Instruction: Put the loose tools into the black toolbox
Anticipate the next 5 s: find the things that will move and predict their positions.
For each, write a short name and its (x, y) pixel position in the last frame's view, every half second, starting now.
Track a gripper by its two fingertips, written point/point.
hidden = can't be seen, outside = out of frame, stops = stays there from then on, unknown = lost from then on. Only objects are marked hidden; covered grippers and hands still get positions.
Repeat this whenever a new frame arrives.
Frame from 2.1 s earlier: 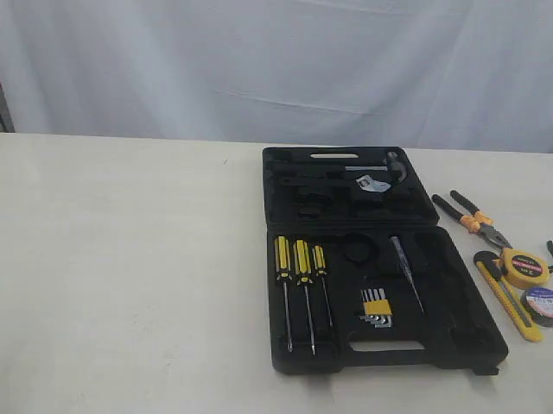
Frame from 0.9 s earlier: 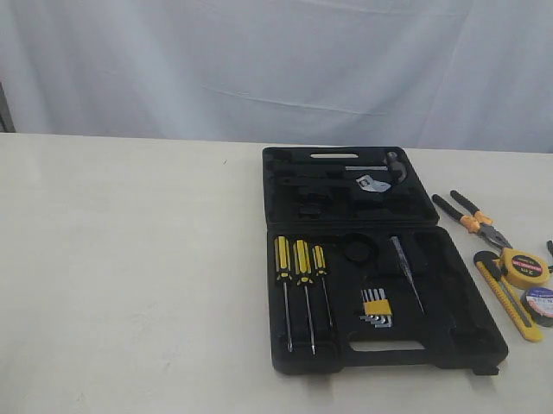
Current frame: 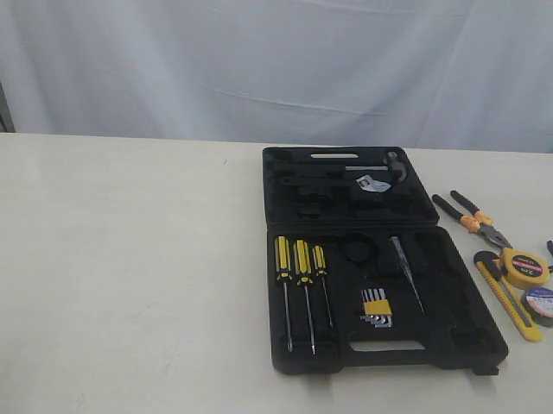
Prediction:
yellow utility knife: (507, 296) (507, 296) (507, 296) (507, 296) (507, 296) (507, 296) (507, 296) (507, 296) (506, 296) (505, 275) (491, 245)
robot's right gripper: outside outside (533, 244)/(533, 244) (519, 262)/(519, 262) (510, 266)/(510, 266) (487, 259)/(530, 261) (484, 257)/(528, 259) (476, 279)/(519, 282) (474, 291)/(516, 293) (485, 292)/(508, 293) (483, 229)/(508, 234)

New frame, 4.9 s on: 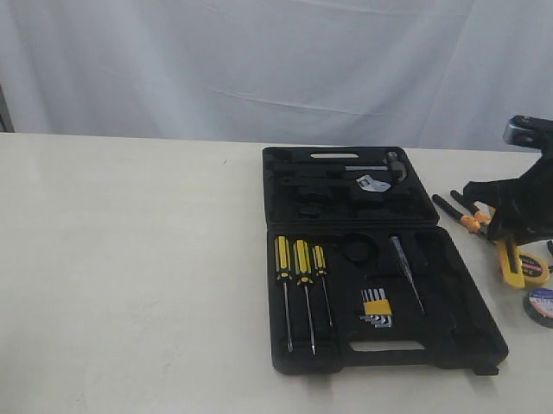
yellow utility knife: (505, 247) (433, 239) (439, 256) (444, 272) (445, 278) (446, 277) (444, 281) stops
robot's right gripper: (492, 235)/(517, 239) (420, 224)/(444, 227) (425, 243)/(448, 245) (432, 267)/(455, 266) (430, 268)/(452, 267) (434, 267)/(457, 265) (430, 267)/(467, 264) (439, 263)/(478, 261) (545, 243)/outside (520, 277)/outside (516, 268)/outside

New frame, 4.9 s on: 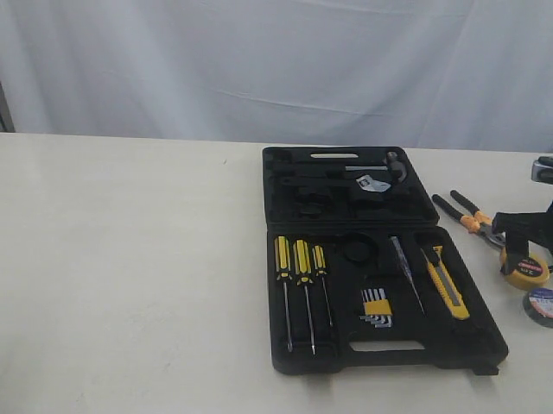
electrical tape roll: (543, 307) (543, 307) (545, 307) (546, 286) (459, 208) (375, 203) (359, 229) (361, 236) (363, 243) (360, 247) (357, 247)
robot's right gripper: (512, 269)/outside (520, 277)/outside (514, 299)/outside (529, 296)/outside (435, 195)/(480, 205) (332, 209)/(373, 208) (338, 245)/(377, 242) (342, 244)/(381, 240) (342, 255)/(381, 251) (339, 258)/(385, 253) (338, 245)/(386, 240)

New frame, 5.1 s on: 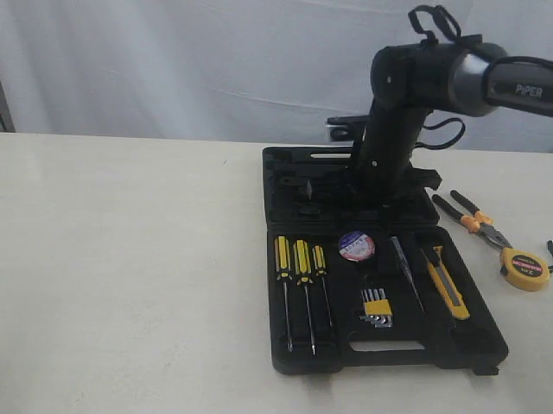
robot's right gripper: (339, 230)/(383, 226) (362, 229)/(362, 229) (363, 247)/(363, 247) (360, 238)/(360, 238) (349, 226)/(350, 226) (354, 246)/(354, 246) (365, 177)/(365, 177) (472, 175)/(472, 175) (505, 158)/(505, 158) (495, 164)/(495, 164) (511, 181)/(511, 181)

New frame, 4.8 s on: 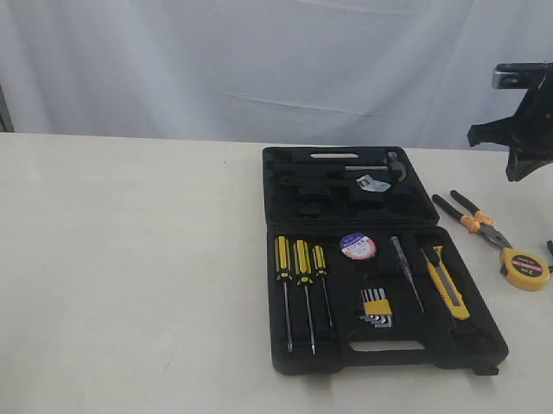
robot's right gripper: (512, 176)/(512, 176) (502, 177)/(502, 177) (493, 177)/(508, 174) (479, 181)/(518, 175) (472, 182)/(509, 176) (450, 185)/(484, 179) (419, 181)/(450, 181) (441, 162)/(474, 165) (474, 162)/(509, 167) (486, 204)/(524, 210) (494, 243)/(533, 247)

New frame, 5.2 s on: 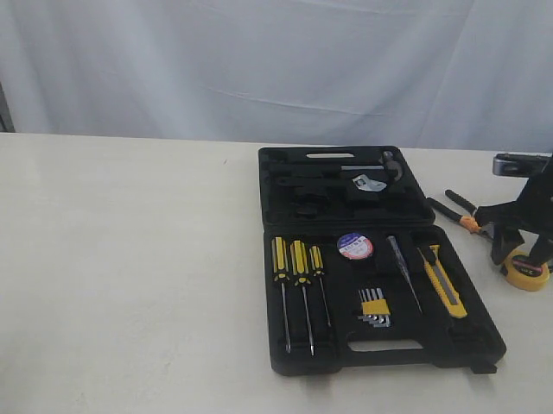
yellow tape measure: (524, 269) (524, 269) (524, 269) (524, 269) (524, 271) (529, 234) (447, 154) (410, 180) (406, 195) (405, 200) (405, 204)
robot's right gripper: (494, 259)/(533, 262) (498, 254)/(539, 258) (494, 253)/(551, 261) (493, 265)/(547, 272) (497, 265)/(543, 271) (503, 233)/(549, 236) (420, 138)/(462, 136) (387, 179)/(425, 178) (383, 196)/(420, 194) (384, 201)/(422, 199) (386, 200)/(422, 200)

